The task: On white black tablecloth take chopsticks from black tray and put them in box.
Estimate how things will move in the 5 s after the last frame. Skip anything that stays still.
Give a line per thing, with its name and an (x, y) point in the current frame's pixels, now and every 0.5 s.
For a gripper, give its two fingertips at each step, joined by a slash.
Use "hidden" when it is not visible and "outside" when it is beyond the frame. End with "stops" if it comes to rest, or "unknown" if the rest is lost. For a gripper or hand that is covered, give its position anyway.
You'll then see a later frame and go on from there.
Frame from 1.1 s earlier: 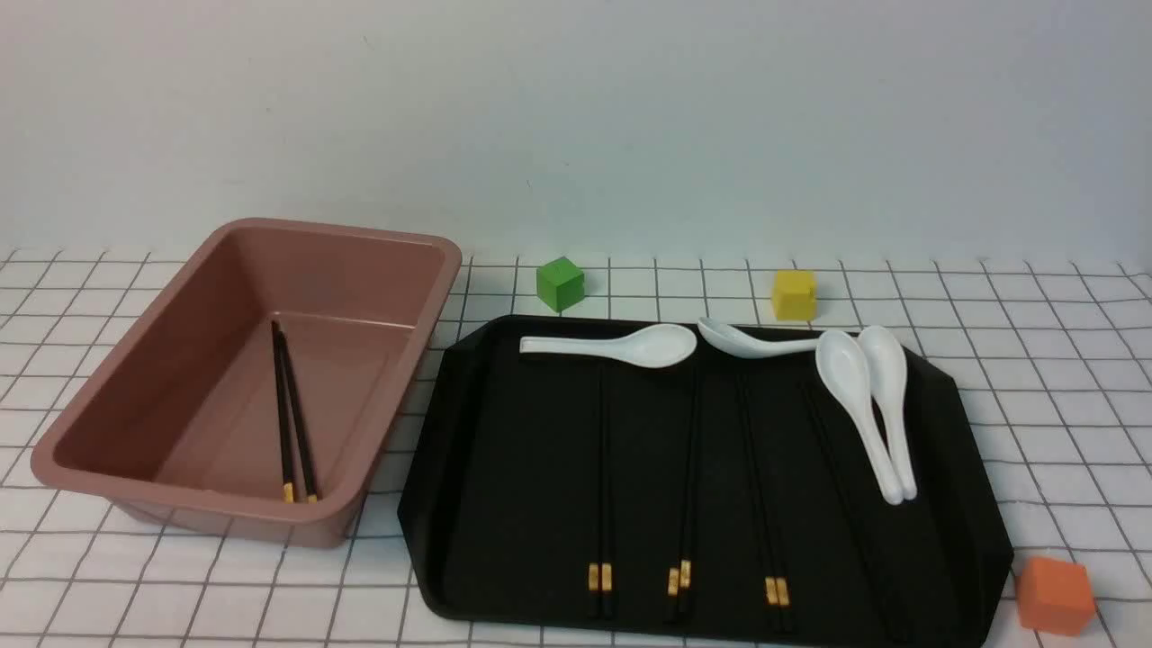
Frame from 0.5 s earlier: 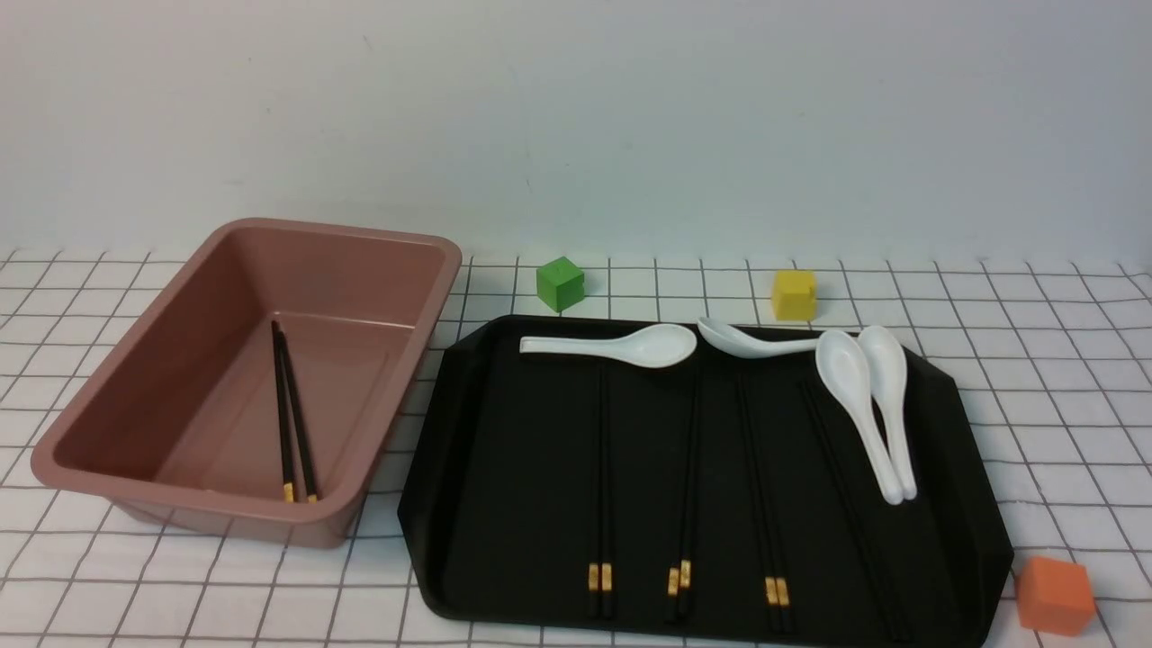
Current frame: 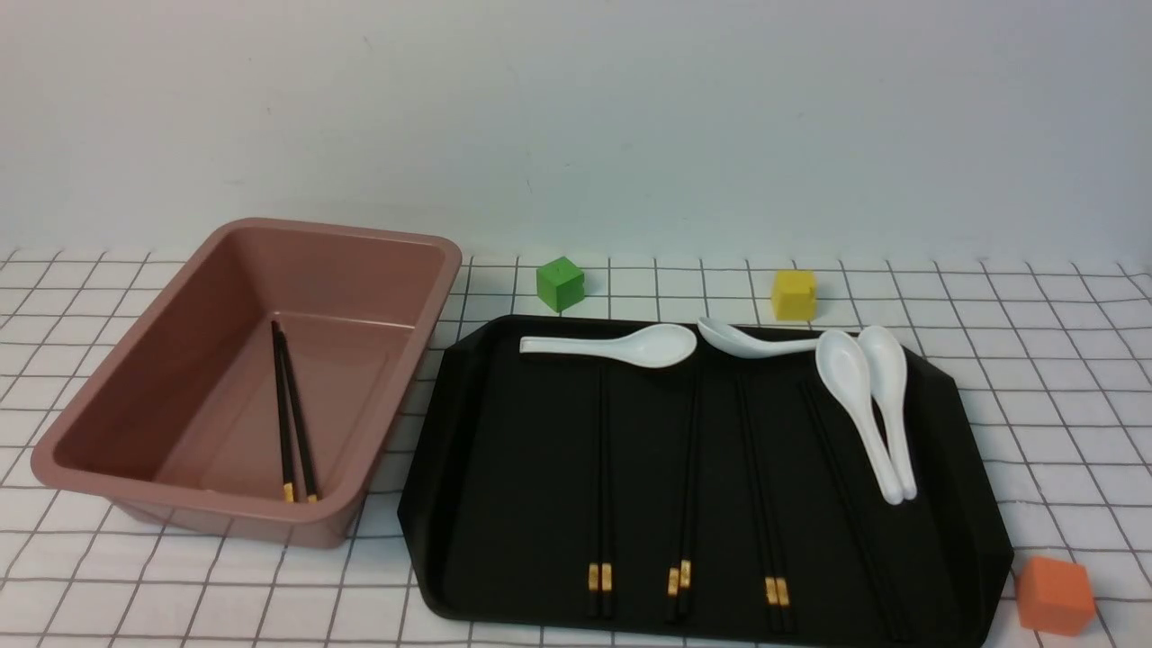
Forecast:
pair of black chopsticks with gold bands: (603, 491) (603, 491) (603, 491) (603, 491) (603, 491) (603, 491) (604, 484) (414, 362) (290, 318) (295, 375) (299, 409)
robot's left gripper: outside outside (101, 626)/(99, 621) outside (475, 571)/(486, 568) (579, 540)/(634, 537) (585, 558)/(619, 559) (486, 384)/(509, 383) (250, 372)/(271, 368) (276, 427)/(317, 418) (143, 368)/(143, 368)

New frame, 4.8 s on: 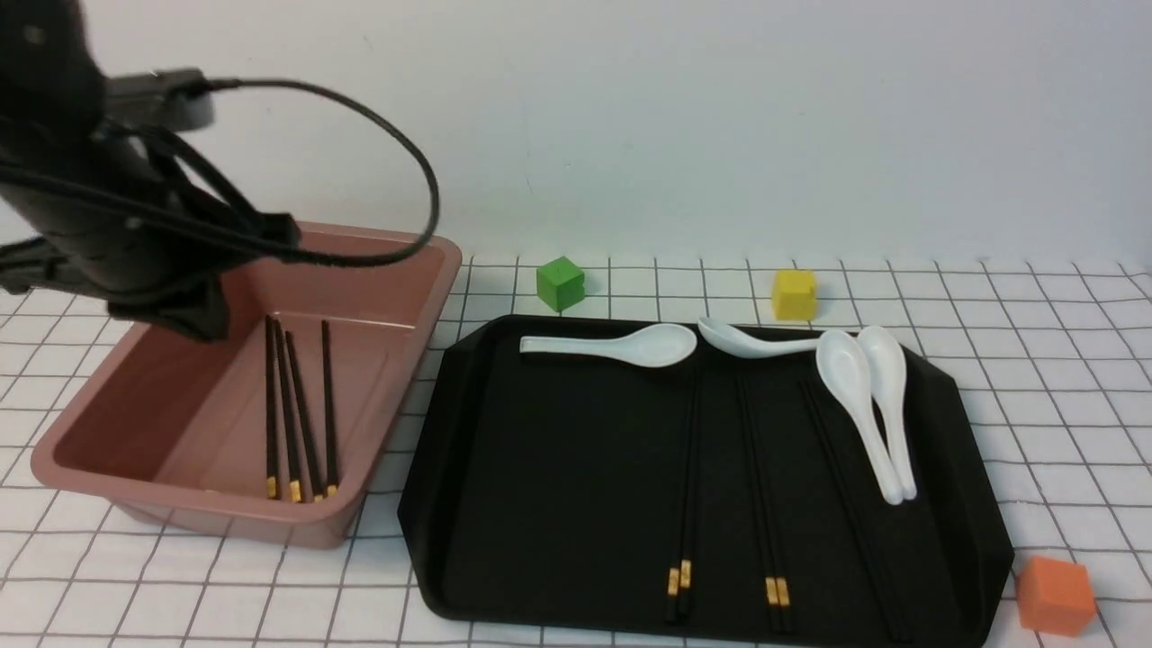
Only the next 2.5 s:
robot's left gripper: (219, 330)/(219, 330) (101, 512)/(101, 512) (38, 546)/(38, 546) (16, 558)/(17, 558) outside outside

